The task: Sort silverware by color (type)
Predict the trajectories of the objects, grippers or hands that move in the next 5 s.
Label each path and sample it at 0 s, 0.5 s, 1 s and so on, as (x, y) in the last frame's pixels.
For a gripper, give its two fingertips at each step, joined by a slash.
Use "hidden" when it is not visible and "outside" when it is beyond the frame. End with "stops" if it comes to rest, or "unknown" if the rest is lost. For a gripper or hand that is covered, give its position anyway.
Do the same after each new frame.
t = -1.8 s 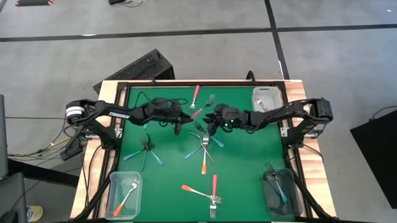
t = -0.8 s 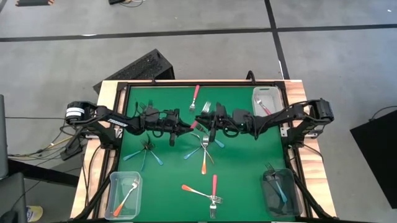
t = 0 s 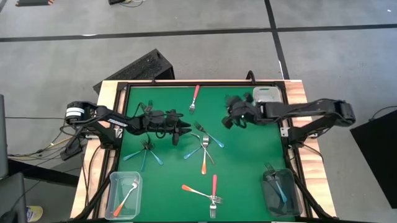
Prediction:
pink-handled fork: (231, 105) hidden hidden (259, 102) stops
blue-handled black fork: (209, 134) (209, 134) (209, 134) (209, 134) (209, 134) (209, 134) (208, 135) (207, 135) (207, 132) (206, 128) (205, 125)
robot's left gripper: (191, 126)/(192, 130) (191, 126)/(191, 130) (190, 127)/(191, 130) (190, 126)/(191, 130) (190, 126)/(191, 129) (189, 124)/(190, 128) (189, 124)/(190, 128) (189, 124)/(190, 128) (189, 125)/(190, 128) (191, 120)/(193, 123) (192, 112)/(195, 117)
robot's right gripper: (225, 106)/(226, 105) (252, 98)/(253, 97) (263, 103)/(266, 101) (242, 108)/(248, 103) (213, 124)/(217, 120) (210, 131)/(214, 126) (206, 136)/(208, 131) (208, 138)/(210, 135) (216, 126)/(217, 126) (205, 120)/(205, 119) (203, 125)/(204, 124)

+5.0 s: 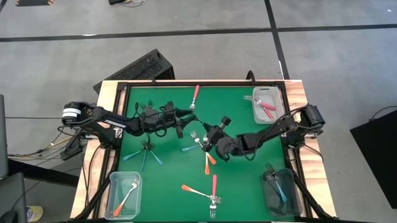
blue-handled black fork: (205, 125) (200, 125) (185, 134) (155, 159) (179, 146) (223, 159) (246, 173) (260, 178) (267, 181) (278, 196) (278, 196)
robot's left gripper: (192, 112)/(195, 117) (193, 115)/(193, 115) (178, 117)/(178, 117) (150, 140)/(150, 140) (179, 136)/(179, 136) (213, 147)/(213, 147) (243, 156)/(243, 156) (259, 159)/(259, 159) (262, 164)/(262, 165) (261, 159)/(259, 167) (254, 150)/(251, 155)
robot's right gripper: (203, 125)/(204, 124) (202, 126)/(204, 124) (203, 127)/(205, 125) (204, 120)/(206, 118) (220, 128)/(221, 126) (247, 129)/(249, 127) (253, 124)/(255, 123) (254, 124)/(256, 123) (254, 121)/(256, 120) (252, 119)/(254, 117) (248, 120)/(250, 119)

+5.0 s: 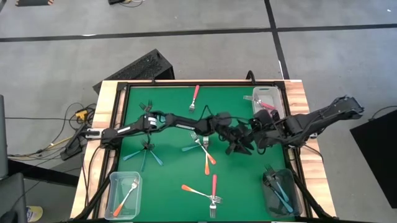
blue-handled black fork: (154, 115) (154, 115) (154, 115) (154, 115) (154, 115) (154, 115) (154, 115) (156, 112) (159, 110) (158, 107) (156, 111)
robot's left gripper: (254, 150)/(251, 155) (240, 141)/(238, 146) (212, 125)/(212, 129) (183, 111)/(185, 115) (157, 113)/(161, 115) (149, 112)/(154, 112) (151, 114)/(157, 114) (156, 113)/(157, 113) (162, 108)/(162, 108) (159, 106)/(159, 106) (157, 115)/(157, 115)
robot's right gripper: (248, 120)/(250, 119) (247, 114)/(249, 112) (241, 106)/(243, 105) (215, 107)/(216, 105) (214, 103)/(215, 102) (216, 99)/(217, 98) (216, 100)/(218, 99) (214, 104)/(216, 102) (213, 106)/(214, 104) (213, 106)/(214, 105) (211, 102)/(212, 100)

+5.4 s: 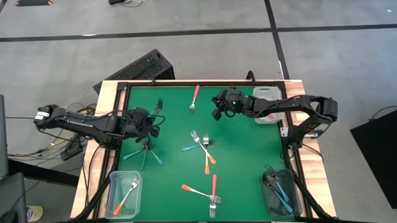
blue-handled black fork: (153, 116) (172, 112) (186, 108) (191, 106) (191, 105) (192, 105) (193, 105) (194, 105) (196, 105) (199, 106) (214, 107)
robot's left gripper: (154, 117)/(155, 117) (169, 110)/(169, 110) (186, 113)/(186, 113) (187, 107)/(187, 107) (188, 104)/(188, 105) (187, 104)/(187, 104) (187, 103)/(187, 103) (191, 105)/(191, 105) (193, 108)/(193, 108) (193, 108)/(193, 108) (189, 101)/(192, 105)
robot's right gripper: (211, 100)/(213, 98) (205, 100)/(207, 98) (198, 104)/(199, 101) (195, 109)/(198, 104) (194, 106)/(197, 101) (192, 105)/(195, 100) (194, 102)/(199, 98) (194, 101)/(198, 97) (195, 99)/(196, 98) (196, 100)/(196, 99) (210, 105)/(210, 104)

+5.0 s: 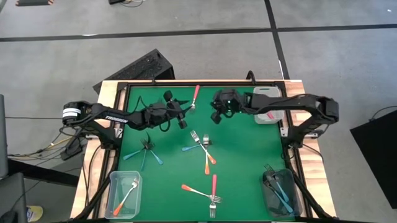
orange-handled fork: (207, 154) (207, 154) (207, 154) (207, 154) (207, 154) (207, 154) (207, 154) (207, 154) (198, 145) (205, 133) (205, 134)
blue-handled black fork: (214, 107) (243, 118) (269, 160) (283, 182) (279, 196) (277, 199) stops
robot's left gripper: (189, 101)/(192, 105) (192, 98)/(194, 103) (190, 95)/(193, 101) (191, 93)/(194, 98) (191, 92)/(193, 97) (188, 92)/(190, 97) (188, 105)/(189, 111) (182, 112)/(185, 116) (179, 112)/(182, 116) (180, 113)/(182, 118) (182, 120)/(184, 124)
robot's right gripper: (210, 105)/(210, 104) (236, 116)/(236, 116) (264, 148)/(264, 148) (275, 168)/(276, 167) (276, 178)/(280, 174) (253, 154)/(257, 149) (214, 136)/(216, 130) (205, 140)/(206, 135) (205, 137)/(206, 133) (209, 121)/(210, 116) (205, 128)/(206, 124)

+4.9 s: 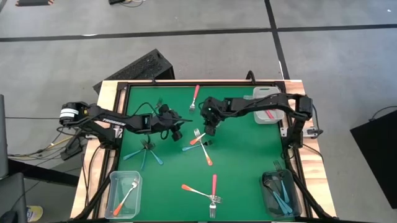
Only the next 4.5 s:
orange-handled fork: (205, 134) (205, 134) (204, 134) (199, 136) (194, 138) (187, 140) (184, 137) (152, 156) (115, 173) (110, 181)
orange-handled fork: (203, 147) (203, 147) (203, 147) (201, 143) (199, 139) stops
robot's left gripper: (182, 118)/(184, 122) (174, 117)/(177, 122) (175, 117)/(177, 122) (186, 119)/(188, 124) (189, 134)/(189, 140) (183, 131)/(183, 135) (183, 134)/(183, 134) (157, 154)/(157, 154) (123, 176)/(123, 176) (108, 183)/(108, 183)
robot's right gripper: (203, 125)/(205, 121) (204, 133)/(204, 128) (209, 137)/(208, 132) (204, 127)/(204, 126) (191, 137)/(191, 136) (188, 142)/(188, 141) (186, 138)/(187, 137) (185, 118)/(187, 112) (188, 126)/(190, 120) (186, 122)/(189, 116)

